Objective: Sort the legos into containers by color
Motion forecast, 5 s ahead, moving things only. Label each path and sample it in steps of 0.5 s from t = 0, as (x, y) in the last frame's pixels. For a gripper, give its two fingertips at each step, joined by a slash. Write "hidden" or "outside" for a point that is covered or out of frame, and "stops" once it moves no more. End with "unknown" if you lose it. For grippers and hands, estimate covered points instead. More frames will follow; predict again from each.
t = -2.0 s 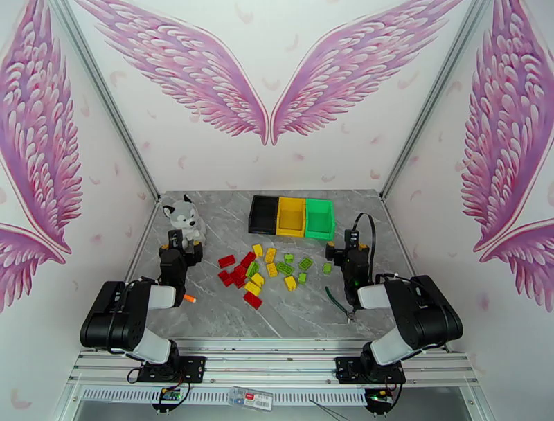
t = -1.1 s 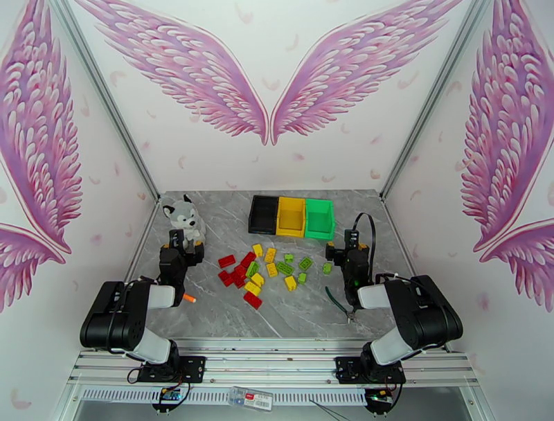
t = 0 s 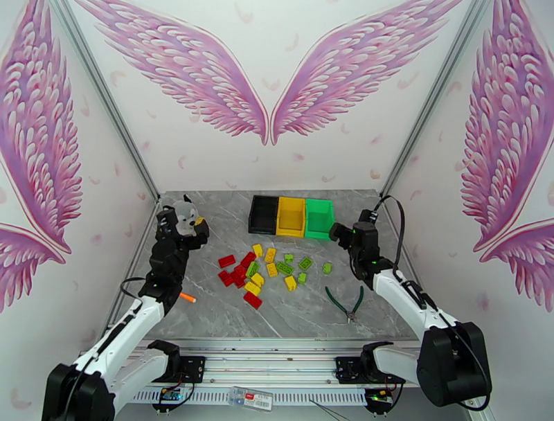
small green lego: (327, 269) (327, 269) (327, 269) (327, 269) (326, 269) (324, 261) hidden hidden (319, 216) stops
left gripper: (168, 209)/(202, 218) (221, 242)/(248, 241) (233, 252)/(262, 254) (237, 252)/(266, 255) (242, 254)/(271, 259) (243, 254)/(273, 260) (242, 252)/(271, 258) (241, 251)/(269, 257) (242, 253)/(271, 259) (251, 257)/(279, 266) (253, 258)/(280, 267)
right gripper: (332, 231)/(363, 240) (326, 251)/(356, 259) (322, 262)/(351, 264) (318, 264)/(344, 266) (321, 266)/(334, 268) (319, 259)/(330, 262) (314, 220)/(327, 222) (310, 221)/(335, 226) (299, 256)/(327, 258) (296, 275)/(321, 274) (294, 276)/(316, 275)

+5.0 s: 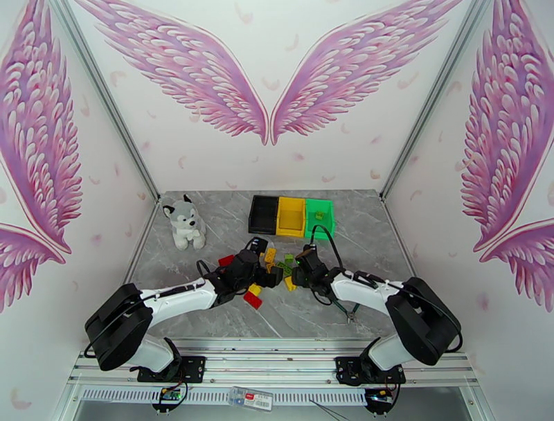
right gripper: (294, 276)/(316, 275) (297, 277)/(310, 276) (302, 267)/(312, 266) (314, 232)/(325, 233) (312, 236)/(331, 240) (311, 239)/(338, 247) (294, 267)/(322, 267) (292, 271)/(319, 270) (293, 269)/(319, 267) (295, 268)/(317, 265) (296, 267)/(313, 263)

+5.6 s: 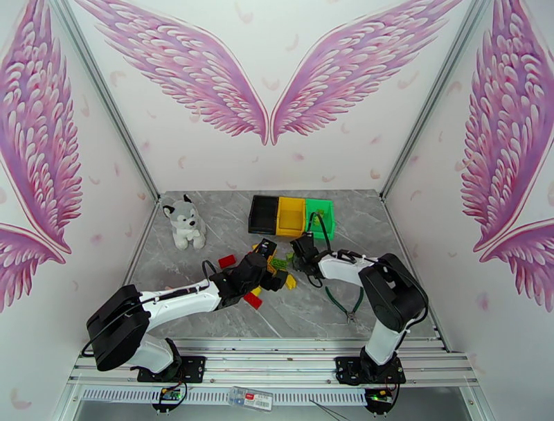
left gripper: (261, 256)/(287, 271) (266, 253)/(291, 270) (266, 251)/(291, 266) (258, 248)/(283, 260) (244, 249)/(273, 254) (243, 251)/(272, 255) (243, 251)/(272, 255) (243, 251)/(272, 255) (243, 251)/(272, 255) (254, 253)/(281, 262) (272, 256)/(296, 274)
right gripper: (298, 265)/(309, 261) (312, 239)/(324, 238) (317, 213)/(331, 216) (304, 224)/(331, 228) (281, 250)/(309, 249) (280, 257)/(304, 253) (282, 259)/(301, 254) (285, 258)/(299, 254) (288, 258)/(297, 253) (298, 244)/(308, 242) (313, 224)/(323, 225)

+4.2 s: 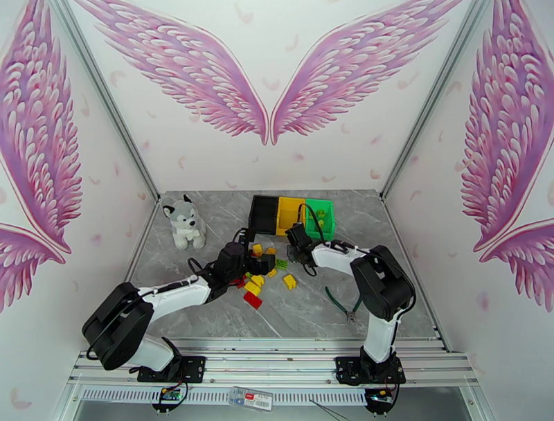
left gripper: (243, 251)/(272, 255) (261, 254)/(287, 267) (272, 256)/(296, 274) (270, 255)/(294, 273) (259, 253)/(285, 265) (241, 250)/(269, 255) (231, 249)/(260, 249) (231, 249)/(260, 249) (232, 249)/(261, 249) (242, 249)/(270, 254) (257, 251)/(283, 263)
right gripper: (289, 256)/(299, 252) (304, 236)/(314, 235) (315, 217)/(326, 219) (314, 209)/(333, 213) (300, 225)/(327, 227) (281, 253)/(307, 249) (273, 269)/(293, 258) (274, 271)/(289, 259) (277, 268)/(287, 259) (290, 257)/(299, 250) (316, 229)/(326, 226)

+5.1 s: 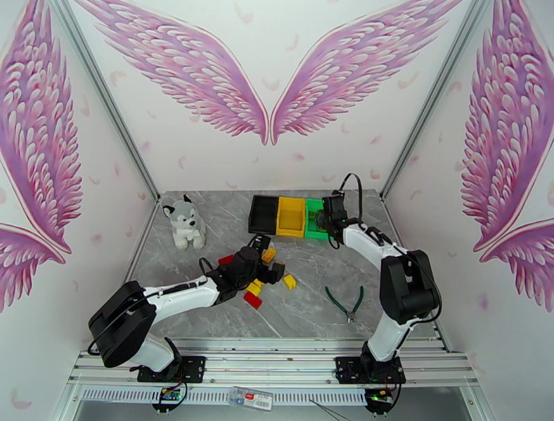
curved yellow lego: (290, 282) (290, 282) (290, 282) hidden hidden (289, 278) hidden hidden hidden (293, 217) (293, 217)
left gripper: (257, 251)/(283, 263) (256, 251)/(282, 263) (241, 251)/(269, 256) (237, 251)/(266, 253) (237, 250)/(266, 252) (237, 250)/(266, 252) (241, 252)/(269, 256) (241, 252)/(270, 257) (236, 250)/(264, 253) (230, 248)/(259, 249) (222, 246)/(251, 245)
right gripper: (319, 223)/(330, 220) (309, 224)/(335, 227) (290, 264)/(318, 262) (286, 277)/(313, 273) (283, 281)/(307, 275) (283, 281)/(298, 276) (285, 262)/(298, 259) (285, 249)/(299, 245) (280, 249)/(301, 246) (275, 249)/(303, 247) (265, 288)/(289, 277)

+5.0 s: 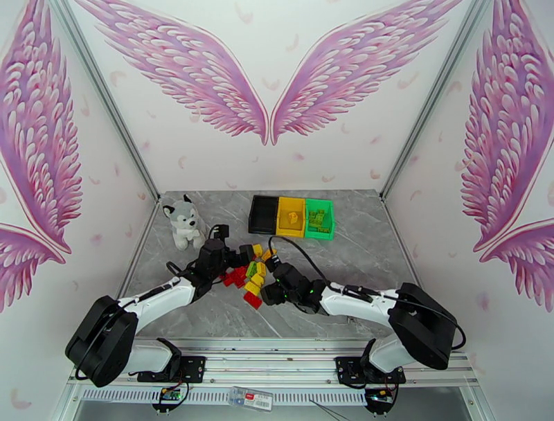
red lego: (253, 300) (249, 299) (242, 296) hidden hidden hidden hidden (267, 205) hidden (267, 219) (267, 219)
left gripper: (222, 246)/(250, 244) (219, 246)/(248, 243) (217, 245)/(245, 242) (212, 246)/(239, 241) (208, 246)/(236, 240) (210, 246)/(238, 241) (215, 245)/(243, 242) (218, 245)/(247, 243) (217, 245)/(246, 243) (219, 246)/(247, 243) (213, 247)/(241, 242)
right gripper: (264, 291)/(288, 279) (254, 304)/(272, 288) (245, 306)/(260, 290) (240, 306)/(252, 294) (240, 304)/(249, 295) (246, 284)/(255, 277) (255, 246)/(264, 241) (263, 209)/(274, 206) (261, 218)/(285, 215) (267, 261)/(293, 256) (255, 295)/(276, 279)

